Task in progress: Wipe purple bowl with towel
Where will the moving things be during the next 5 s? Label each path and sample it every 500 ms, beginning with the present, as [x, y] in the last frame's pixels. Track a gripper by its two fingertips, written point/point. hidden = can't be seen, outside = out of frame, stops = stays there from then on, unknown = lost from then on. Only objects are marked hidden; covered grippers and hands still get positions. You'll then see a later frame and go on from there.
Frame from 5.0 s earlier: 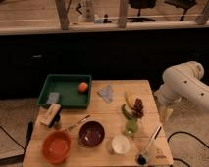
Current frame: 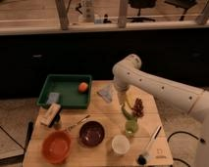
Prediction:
robot's right gripper: [121, 104]/[114, 85] [119, 102]/[111, 84] [118, 100]/[110, 83] [117, 99]/[109, 82] [116, 98]/[108, 82] [116, 98]/[107, 82] [116, 98]/[108, 83] [116, 99]/[108, 84] [116, 101]/[108, 86] [117, 102]/[109, 87] [117, 102]/[109, 88]

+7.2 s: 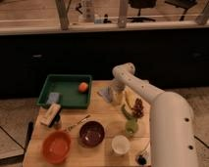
robot's right gripper: [118, 103]/[110, 88] [118, 103]/[110, 88] [118, 103]/[110, 88] [118, 103]/[110, 88] [117, 102]/[111, 89] [118, 103]/[110, 88] [118, 103]/[110, 88] [117, 101]/[110, 89] [117, 101]/[108, 87] [116, 101]/[107, 87] [115, 102]/[105, 88]

